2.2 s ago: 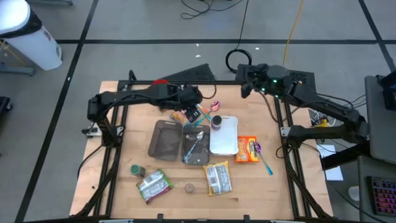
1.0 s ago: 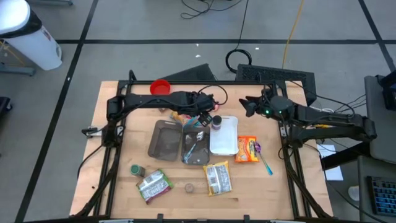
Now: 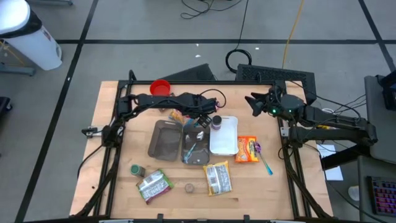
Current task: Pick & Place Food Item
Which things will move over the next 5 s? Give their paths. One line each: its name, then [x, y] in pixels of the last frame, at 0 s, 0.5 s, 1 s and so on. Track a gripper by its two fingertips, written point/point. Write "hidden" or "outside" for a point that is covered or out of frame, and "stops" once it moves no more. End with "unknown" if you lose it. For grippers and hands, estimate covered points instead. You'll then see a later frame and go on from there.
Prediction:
colorful snack bag with blue top: [183, 115] [182, 114] [182, 114] [184, 113] [197, 108] [193, 114] stops
robot's left gripper: [192, 111]/[200, 117] [192, 110]/[196, 113] [193, 110]/[194, 110] [195, 110]/[195, 110] [199, 98]/[199, 98] [196, 98]/[196, 98] [191, 96]/[191, 97] [175, 91]/[179, 96] [165, 87]/[173, 92] [162, 104]/[169, 105] [170, 114]/[176, 113]
robot's right gripper: [245, 97]/[251, 94] [245, 97]/[251, 94] [245, 97]/[251, 94] [245, 98]/[251, 94] [245, 98]/[251, 95] [244, 101]/[249, 97] [243, 102]/[248, 98] [243, 103]/[248, 99] [243, 105]/[248, 100] [241, 105]/[245, 99] [233, 110]/[236, 105]

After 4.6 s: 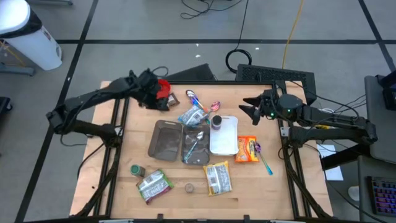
colorful snack bag with blue top: [192, 115] [192, 115] [192, 115] [192, 115] [192, 115] [193, 115] [193, 115] [194, 115] [196, 115] [197, 110] [198, 102]
robot's left gripper: [163, 110]/[170, 110] [171, 115]/[177, 114] [170, 117]/[177, 116] [173, 116]/[179, 116] [175, 117]/[181, 117] [178, 119]/[184, 118] [178, 118]/[181, 118] [179, 120]/[182, 120] [182, 118]/[182, 118] [185, 108]/[185, 108] [192, 94]/[192, 94]
robot's right gripper: [239, 105]/[242, 100] [232, 110]/[235, 105] [231, 109]/[235, 104] [231, 109]/[235, 104] [231, 109]/[235, 104] [231, 109]/[235, 104] [231, 109]/[235, 104] [231, 109]/[235, 104] [231, 109]/[235, 104] [231, 109]/[235, 104] [231, 106]/[234, 99]

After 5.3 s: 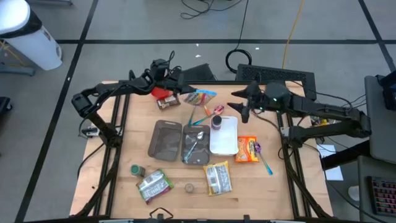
colorful snack bag with blue top: [200, 97] [205, 98] [207, 96] [204, 98] [205, 99] [207, 99] [211, 101] [212, 103] [209, 105] [207, 107] [207, 108]
robot's left gripper: [196, 91]/[196, 91] [201, 93]/[201, 93] [205, 91]/[205, 91] [205, 92]/[205, 92] [205, 92]/[205, 92] [205, 92]/[205, 92] [206, 88]/[206, 88] [207, 83]/[205, 84] [199, 66]/[199, 73] [207, 86]/[206, 94] [209, 97]/[208, 105]
robot's right gripper: [227, 103]/[231, 94] [215, 100]/[217, 90] [214, 101]/[216, 92] [217, 100]/[218, 94] [217, 99]/[218, 95] [218, 97]/[218, 97] [218, 98]/[218, 98] [218, 100]/[218, 100] [216, 99]/[216, 99] [212, 102]/[212, 102] [211, 104]/[211, 104]

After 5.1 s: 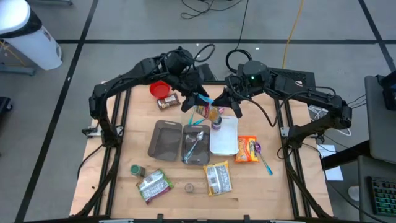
colorful snack bag with blue top: [207, 108] [207, 110] [207, 110] [200, 103] [186, 103] [170, 110] [165, 120] [167, 124] [167, 123] [169, 123] [171, 125]
robot's left gripper: [209, 97]/[208, 105] [209, 100]/[208, 103] [209, 101]/[209, 102] [202, 96]/[202, 96] [182, 91]/[182, 91] [167, 101]/[167, 101] [162, 115]/[162, 116] [165, 119]/[165, 119] [165, 117]/[165, 117] [168, 119]/[168, 119] [172, 120]/[172, 120]
robot's right gripper: [211, 104]/[211, 104] [212, 105]/[212, 105] [212, 105]/[212, 105] [214, 102]/[213, 97] [216, 94]/[216, 88] [212, 97]/[213, 93] [210, 96]/[210, 94] [209, 99]/[210, 97] [211, 95]/[211, 93] stops

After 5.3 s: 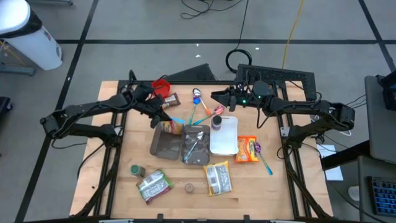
robot's left gripper: [172, 120]/[172, 120] [171, 120]/[171, 120] [172, 120]/[172, 120] [171, 119]/[172, 122] [172, 111]/[173, 115] [171, 80]/[172, 84] [157, 40]/[156, 47] [136, 25]/[133, 35] [156, 55]/[156, 62] [140, 77]/[141, 83] [140, 83]/[143, 88]

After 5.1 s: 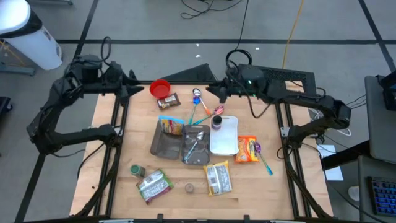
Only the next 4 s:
robot's left gripper: [143, 82]/[146, 87] [156, 85]/[158, 89] [161, 78]/[162, 83] [166, 80]/[168, 85] stops
robot's right gripper: [206, 87]/[209, 84] [195, 86]/[198, 84] [197, 100]/[201, 97] [202, 105]/[206, 102] [201, 105]/[206, 102] [202, 107]/[206, 104] [205, 107]/[207, 106] [205, 107]/[206, 106] [203, 99]/[203, 99]

